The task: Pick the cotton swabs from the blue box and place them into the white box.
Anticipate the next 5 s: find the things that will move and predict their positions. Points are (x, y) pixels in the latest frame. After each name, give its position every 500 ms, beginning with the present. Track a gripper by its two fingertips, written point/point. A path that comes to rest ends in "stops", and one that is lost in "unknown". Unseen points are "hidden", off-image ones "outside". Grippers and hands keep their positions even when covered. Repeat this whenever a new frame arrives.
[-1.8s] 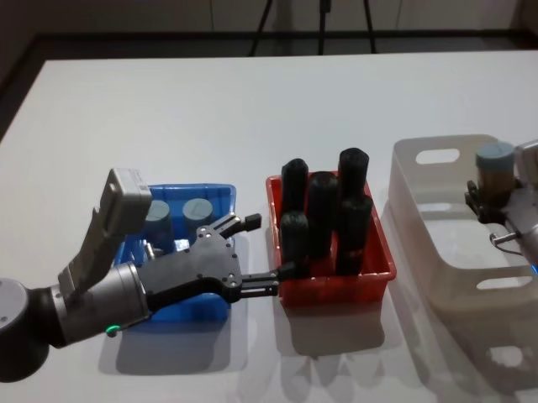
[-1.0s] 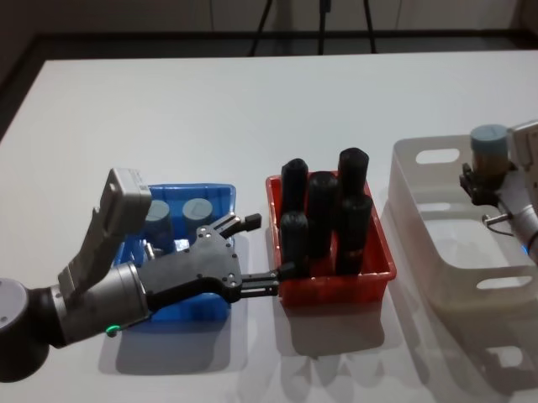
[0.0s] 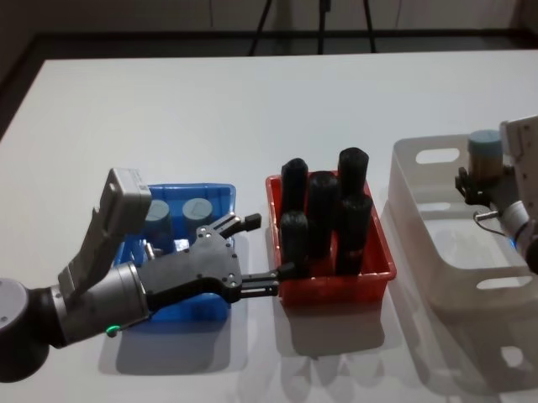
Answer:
cotton swab jar with blue lid: (485, 161) (486, 166) (486, 172) (487, 179) (483, 184) (483, 186) (481, 206) (479, 226) (479, 233) stops
right gripper: (462, 170)/(502, 166) (463, 175)/(502, 172) (463, 180)/(503, 178) (464, 186)/(504, 185) (461, 191)/(501, 190) (461, 195)/(500, 193) (456, 193)/(502, 190) (452, 192)/(503, 188) (451, 179)/(504, 173) (451, 160)/(505, 151) (453, 158)/(509, 148)

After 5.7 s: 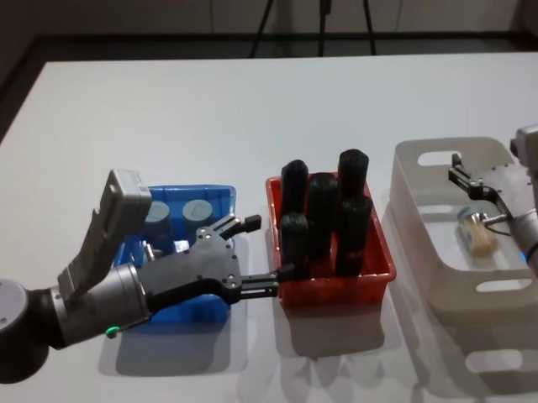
left gripper: (259, 222)/(293, 269) (259, 222)/(293, 269) (230, 213)/(268, 255) (193, 203)/(235, 238) (145, 196)/(193, 228) (96, 188)/(150, 213) (89, 188)/(145, 213) (82, 187)/(139, 212) stops
right gripper: (456, 155)/(514, 143) (453, 164)/(511, 149) (440, 166)/(497, 147) (424, 167)/(480, 142) (415, 185)/(467, 154) (415, 196)/(466, 165) (415, 196)/(466, 165) (415, 196)/(466, 165) (415, 198)/(465, 167) (419, 211)/(468, 179) (410, 231)/(455, 196)

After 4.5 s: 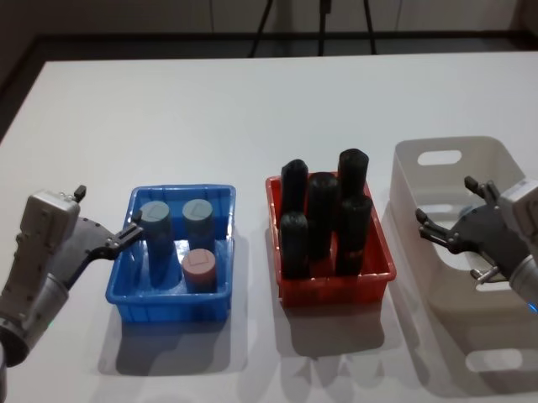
right gripper: (419, 211)/(468, 179) (410, 231)/(455, 196) (397, 243)/(440, 206) (382, 245)/(421, 208) (366, 249)/(404, 209) (355, 251)/(392, 208) (344, 249)/(380, 207) (336, 246)/(369, 205) (333, 245)/(365, 205) (333, 243)/(364, 206) (336, 239)/(362, 209)

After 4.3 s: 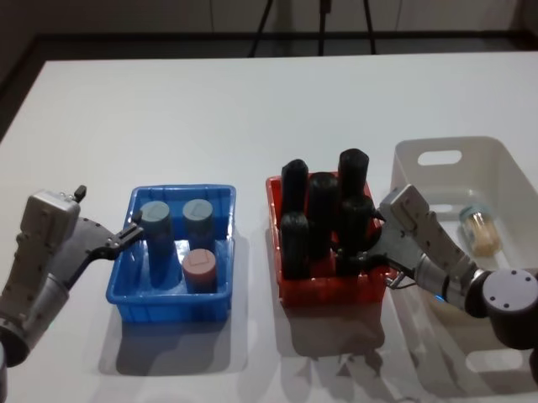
black garbage bag roll: (352, 235) (353, 235) (353, 235) (354, 235) (355, 232) (360, 215) (377, 184) (407, 158) (434, 144) (456, 144) (451, 162)
right gripper: (332, 244)/(365, 205) (335, 240)/(363, 208) (338, 236)/(361, 211) (340, 233)/(359, 214) (340, 231)/(361, 212) (344, 215)/(370, 195) (361, 183)/(390, 165) (392, 155)/(422, 140) (419, 141)/(450, 128) (440, 140)/(472, 129) (436, 157)/(466, 148)

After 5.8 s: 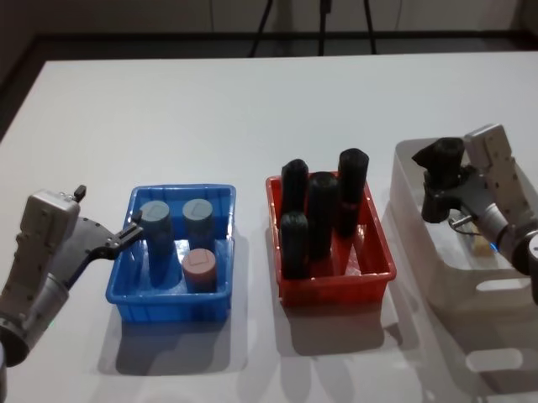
black garbage bag roll: (442, 180) (443, 185) (439, 199) (442, 202) stops
right gripper: (427, 174)/(456, 165) (427, 176)/(459, 166) (422, 177)/(462, 162) (419, 180)/(465, 160) (420, 181)/(468, 161) (429, 185)/(478, 165) (433, 191)/(483, 170) (431, 199)/(479, 176) (427, 201)/(475, 177) (425, 196)/(473, 172) (419, 194)/(468, 165)

